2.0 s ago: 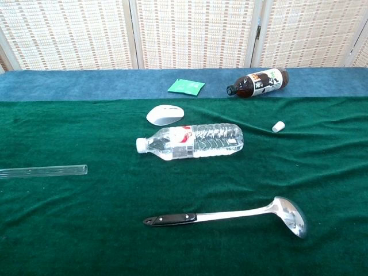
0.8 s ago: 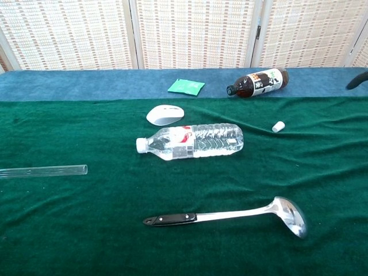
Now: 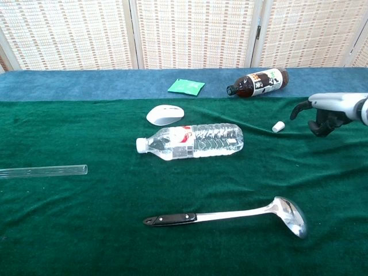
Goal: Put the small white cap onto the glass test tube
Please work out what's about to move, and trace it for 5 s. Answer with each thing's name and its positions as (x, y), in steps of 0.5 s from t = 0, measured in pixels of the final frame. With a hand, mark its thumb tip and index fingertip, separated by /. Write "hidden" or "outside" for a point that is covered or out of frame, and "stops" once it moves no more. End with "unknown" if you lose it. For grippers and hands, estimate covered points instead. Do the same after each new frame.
small white cap: (278, 126) (277, 127) (270, 131) (273, 131) stops
right hand: (311, 123)/(292, 118) (299, 126)/(281, 122) (289, 128)/(270, 125) (295, 131)/(275, 126) (298, 125)/(278, 120) (303, 111)/(282, 101) (306, 124)/(287, 101) (298, 128)/(282, 107) (286, 130)/(275, 118) (283, 132)/(273, 123) (280, 132)/(272, 124)

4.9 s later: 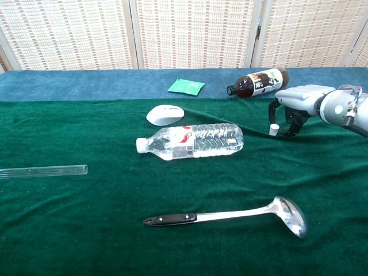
small white cap: (274, 129) (274, 130) (274, 127) (292, 108) (337, 84) (364, 86) (363, 93) (364, 97) (364, 101) (351, 93) (290, 69)
glass test tube: (41, 171) (41, 171) (41, 171) (41, 171) (41, 171) (41, 171) (41, 171) (40, 168) (39, 166) (47, 154) (70, 130)
left hand: outside outside outside outside (16, 141)/(27, 114) (45, 165)/(61, 142) (44, 173)/(53, 158) (43, 172)/(50, 158) (41, 172)/(48, 160) (48, 159)/(54, 149) (68, 135)/(74, 124)
right hand: (281, 132)/(273, 124) (278, 132)/(271, 125) (277, 129)/(271, 122) (297, 108)/(290, 102) (343, 84)/(336, 77) (367, 86)/(363, 79) (367, 93)/(362, 86) (367, 97)/(363, 90) (367, 100)/(364, 94) (357, 94)/(350, 86) (299, 71)/(289, 62)

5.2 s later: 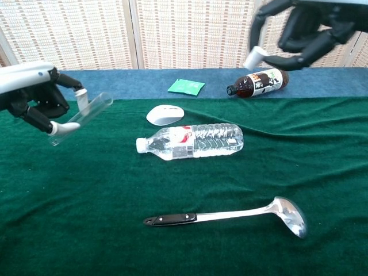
small white cap: (255, 57) (199, 55) (170, 66) (160, 73) (159, 77) (151, 81) (145, 84) (145, 91) (132, 109) (113, 136) (108, 156)
glass test tube: (81, 119) (106, 114) (118, 116) (127, 122) (126, 122) (124, 123) (122, 128) (118, 129) (104, 131) (81, 138) (74, 148)
left hand: (78, 125)/(85, 113) (103, 121)/(110, 110) (115, 122)/(122, 112) (124, 128)/(131, 117) (123, 127)/(130, 117) (123, 125)/(129, 116) (123, 122)/(129, 114) (120, 125)/(125, 117) (106, 132)/(113, 122) (85, 142)/(91, 133) (75, 152)/(84, 140)
right hand: (265, 59)/(254, 49) (209, 55)/(196, 45) (178, 67)/(166, 57) (168, 74)/(156, 64) (168, 78)/(155, 68) (160, 83)/(147, 72) (154, 85)/(142, 75) (159, 88)/(138, 64) (184, 71)/(149, 27) (240, 46)/(208, 5) (286, 49)/(256, 9)

